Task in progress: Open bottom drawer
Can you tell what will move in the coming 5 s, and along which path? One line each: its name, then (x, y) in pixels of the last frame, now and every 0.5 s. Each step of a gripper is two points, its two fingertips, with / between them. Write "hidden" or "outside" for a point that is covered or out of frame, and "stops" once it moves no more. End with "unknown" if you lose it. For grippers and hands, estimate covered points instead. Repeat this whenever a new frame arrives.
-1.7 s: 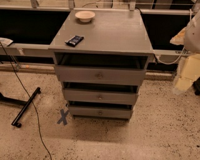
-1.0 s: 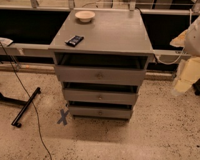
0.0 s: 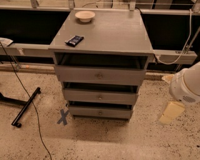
robot gripper with yellow fingers: (162, 78)/(160, 123) (147, 79)/(147, 118) (138, 83)/(138, 118) (132, 88)/(132, 121) (127, 94)/(126, 124) (123, 104)/(125, 131) (120, 111)/(122, 138) (116, 114)/(118, 141) (112, 113)/(114, 140) (110, 110)/(114, 136) (110, 107)/(114, 132)

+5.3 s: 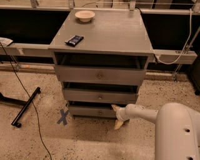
robot gripper with yellow fingers: (112, 105)/(115, 129) (114, 104)/(116, 126) (116, 104)/(117, 125) (117, 105)/(118, 126) (116, 107)/(117, 125) (116, 107)/(116, 119) (115, 108)/(115, 114) (115, 108)/(115, 114) stops

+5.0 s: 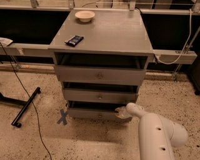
robot gripper with yellow fingers: (115, 110)/(115, 114) (115, 110)/(115, 117) (118, 111)/(118, 127) (121, 112)/(121, 134) (119, 112)/(120, 135) (118, 110)/(118, 133) (116, 108)/(117, 131) (114, 106)/(115, 129) (113, 107)/(114, 124) (113, 110)/(113, 121) (114, 112)/(114, 120)

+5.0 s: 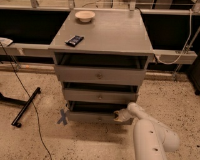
gray bottom drawer with round knob: (100, 113) (100, 114) (100, 114) (100, 115) (100, 116) (100, 117) (99, 119) stops
robot gripper with yellow fingers: (114, 112)/(114, 120) (114, 113)/(114, 120) (114, 115)/(114, 122) (116, 116)/(116, 125) (118, 115)/(119, 133) (122, 118)/(124, 142) (128, 125)/(131, 151) (128, 127)/(131, 152) (126, 127)/(130, 151) (120, 125)/(123, 144) (112, 123)/(114, 131)

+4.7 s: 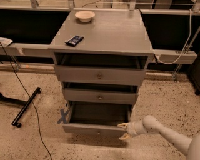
gray bottom drawer with round knob: (99, 120) (99, 120) (99, 120) (99, 120) (99, 120) (99, 120) (99, 121) (99, 123) (99, 125) (99, 126) (98, 127)
robot gripper with yellow fingers: (117, 126)/(119, 139) (110, 122)/(111, 128) (108, 120)/(108, 122) (108, 118)/(108, 120) (107, 118)/(108, 121) (109, 122)/(110, 124) (111, 126)/(112, 128) (114, 129)/(115, 132) (116, 134)/(117, 137) (117, 133)/(118, 135) (117, 131)/(118, 134)

